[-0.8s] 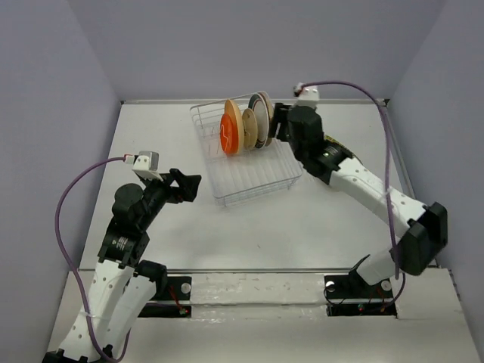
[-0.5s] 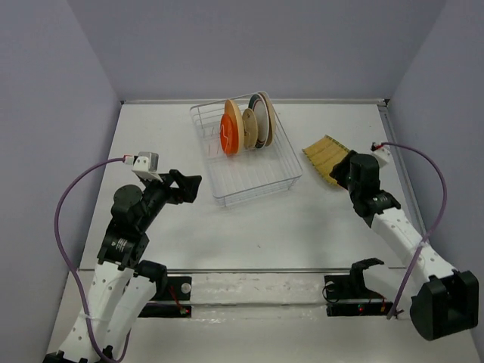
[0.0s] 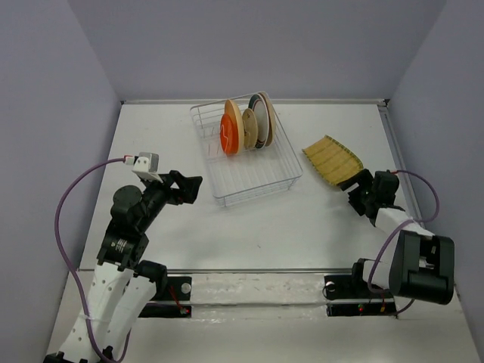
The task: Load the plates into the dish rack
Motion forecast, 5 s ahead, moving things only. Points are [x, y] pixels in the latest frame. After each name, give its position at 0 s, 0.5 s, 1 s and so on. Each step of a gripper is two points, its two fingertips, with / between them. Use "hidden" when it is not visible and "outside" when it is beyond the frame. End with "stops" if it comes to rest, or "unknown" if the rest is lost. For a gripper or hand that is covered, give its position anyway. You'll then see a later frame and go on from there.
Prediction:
yellow woven bamboo plate: [333, 160] [333, 157] [317, 118] [270, 125] [235, 150] [226, 156] [220, 151] [218, 150] [205, 138] [205, 112] hidden
robot's left gripper: [178, 174]/[201, 177] [186, 176]/[208, 179] [200, 174]/[218, 180] [203, 164]/[219, 173] [202, 165]/[216, 171] [209, 167]/[210, 167] [203, 166]/[203, 166] [203, 167]/[204, 167] [190, 161]/[205, 165] [155, 174]/[180, 172] [154, 177]/[180, 175]
robot's right gripper: [338, 183]/[348, 198] [341, 178]/[341, 178] [369, 128]/[370, 128] [285, 141]/[285, 141] [262, 157]/[262, 157] [256, 153]/[259, 151] [239, 169]/[243, 163] [237, 148]/[238, 147] [227, 134]/[230, 134] [226, 106]/[230, 107] [222, 110]/[226, 110]

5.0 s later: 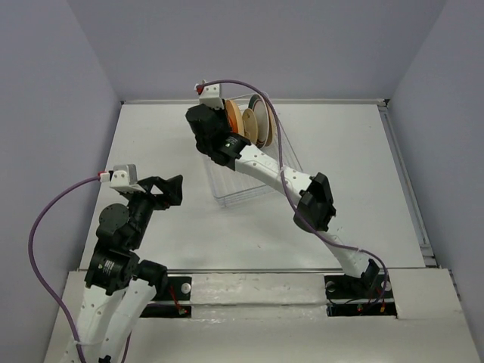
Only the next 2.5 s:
robot's right gripper: [222, 109]/[226, 109] [218, 112]/[222, 112] [215, 123]/[219, 123] [213, 128]/[224, 127] [216, 106]/[245, 106] [303, 150]/[331, 149]

